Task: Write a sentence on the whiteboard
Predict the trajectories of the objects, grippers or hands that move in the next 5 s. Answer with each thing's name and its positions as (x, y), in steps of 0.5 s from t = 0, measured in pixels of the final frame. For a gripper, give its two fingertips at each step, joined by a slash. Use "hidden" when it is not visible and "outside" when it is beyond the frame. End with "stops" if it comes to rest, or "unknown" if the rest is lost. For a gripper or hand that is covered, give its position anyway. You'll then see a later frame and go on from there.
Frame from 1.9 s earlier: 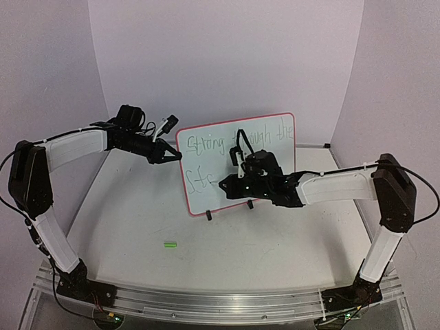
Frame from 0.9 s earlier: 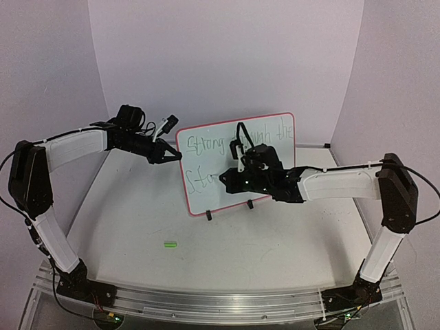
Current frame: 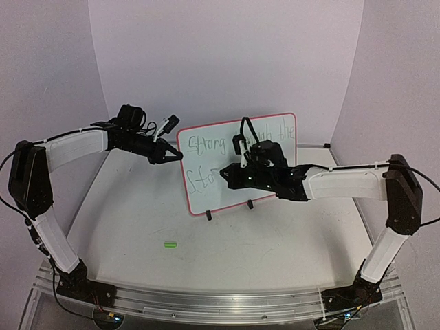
white marker pen: (229, 171) (230, 172) (231, 173) (232, 174) (234, 172) (239, 173) (238, 170) (238, 170) (241, 175) (242, 176) (243, 171)
right gripper: (220, 174)/(220, 171) (221, 175)/(221, 171) (222, 176)/(222, 172) (223, 177)/(223, 173) (225, 174)/(225, 171) (230, 175)/(230, 171) (229, 172)/(229, 168) (229, 173)/(230, 170) (231, 177)/(232, 174) (232, 179)/(233, 175) (233, 173)/(234, 170)

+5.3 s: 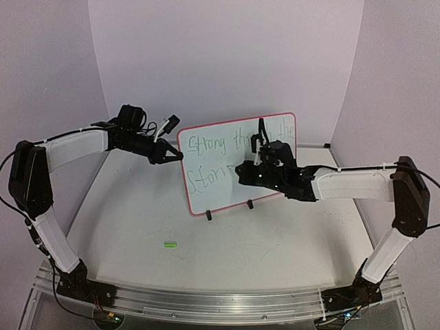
white marker pen: (244, 169) (246, 172) (246, 170) (249, 170) (253, 175) (255, 177) (257, 176) (255, 176) (249, 174) (243, 173) (242, 172)
right gripper: (235, 171)/(235, 168) (236, 174)/(237, 170) (236, 172)/(237, 169) (239, 172)/(240, 169) (244, 177)/(244, 174) (246, 179)/(246, 175) (248, 178)/(248, 175) (246, 178)/(246, 174) (240, 177)/(240, 173) (234, 176)/(234, 173) (233, 175)/(234, 172)

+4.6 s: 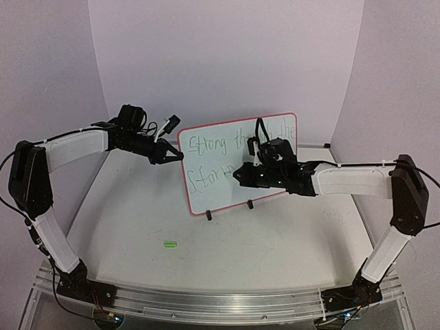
white marker pen: (242, 173) (242, 172) (242, 172) (243, 170) (244, 169) (247, 165) (252, 160) (259, 161) (273, 164) (285, 171) (285, 192)
left gripper: (182, 158)/(182, 154) (182, 158)/(182, 154) (182, 158)/(182, 154) (182, 158)/(182, 154) (182, 158)/(182, 154) (182, 159)/(182, 154) (182, 167)/(183, 162) (181, 170)/(181, 165) (169, 171)/(169, 166) (158, 183)/(158, 179) (162, 220)/(162, 217)
right gripper: (233, 176)/(234, 173) (233, 175)/(234, 172) (233, 175)/(234, 171) (235, 173)/(235, 170) (236, 171)/(236, 167) (240, 166)/(240, 163) (245, 159)/(246, 156) (251, 160)/(252, 156) (266, 164)/(267, 160) (279, 171)/(280, 167) (279, 192)/(280, 189)

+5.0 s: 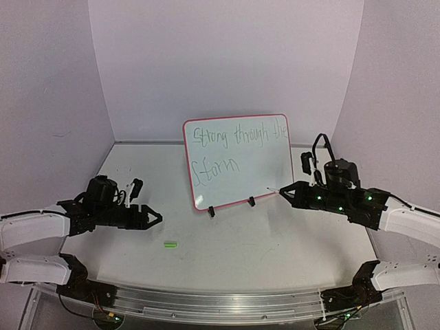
white marker pen: (285, 192) (284, 196) (283, 197) (284, 200) (285, 201) (286, 201) (286, 201) (278, 202) (262, 206) (246, 221) (236, 231)
green marker cap: (170, 245) (170, 245) (170, 245) (168, 252) hidden hidden hidden hidden (182, 249) (199, 247) (205, 248)
left gripper: (162, 220)/(162, 217) (180, 236)/(180, 232) (182, 245)/(183, 241) (177, 257)/(178, 252) (172, 260)/(175, 256) (168, 262)/(173, 257) (166, 263)/(172, 257) (165, 261)/(170, 257) (177, 256)/(179, 252) (193, 253)/(195, 249) (199, 253)/(201, 249)
right gripper: (279, 192)/(280, 189) (277, 197)/(278, 193) (276, 197)/(278, 194) (277, 200)/(279, 197) (278, 201)/(280, 198) (279, 201)/(281, 198) (280, 201)/(281, 198) (274, 202)/(275, 199) (259, 207)/(259, 203) (247, 221)/(245, 217) (238, 230)/(236, 226)

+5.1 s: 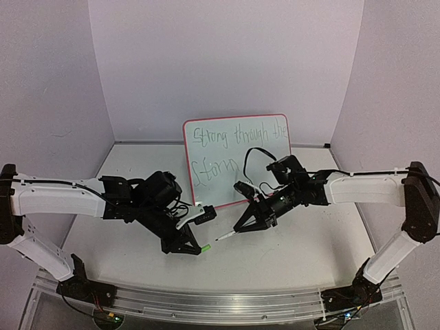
white marker pen: (234, 232) (231, 235) (229, 237) (228, 238) (227, 237) (226, 238) (226, 237) (227, 233) stops
green marker cap: (206, 248) (206, 249) (206, 249) (207, 248) (211, 246) (209, 247) (207, 246) (208, 242) (209, 240) stops
left gripper: (199, 253)/(201, 249) (200, 254)/(201, 250) (200, 254)/(202, 250) (201, 253)/(203, 249) (205, 250)/(206, 246) (212, 244)/(213, 239) (213, 246)/(215, 240) (208, 254)/(211, 247) (207, 256)/(210, 250) (209, 253)/(211, 248) (210, 254)/(213, 248)
right gripper: (236, 232)/(234, 228) (232, 234)/(230, 231) (231, 237)/(229, 233) (230, 238)/(227, 234) (228, 237)/(225, 234) (226, 238)/(224, 235) (226, 237)/(224, 233) (227, 233)/(225, 229) stops

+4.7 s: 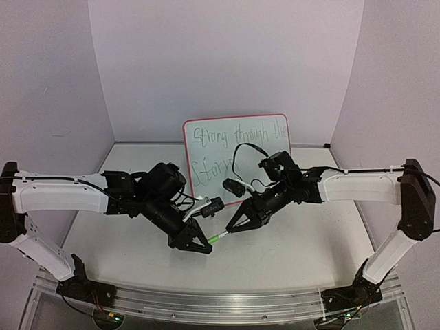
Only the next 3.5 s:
white marker pen: (228, 232) (227, 235) (227, 238) (253, 228) (287, 215) (295, 214) (292, 217) (292, 217)
green marker cap: (212, 240) (211, 244) (209, 247) (236, 236) (270, 220) (280, 214) stops
left gripper: (210, 252)/(212, 247) (211, 255)/(213, 249) (212, 258)/(215, 252) (208, 238)/(210, 233) (202, 213)/(204, 208) (175, 199)/(187, 192) (141, 184)/(157, 176) (118, 178)/(128, 174)
right gripper: (228, 232)/(225, 228) (227, 235)/(225, 232) (226, 239)/(224, 235) (252, 229)/(249, 225) (284, 216)/(280, 212) (310, 211)/(296, 204) (326, 193)/(310, 187) (336, 183)/(326, 179)

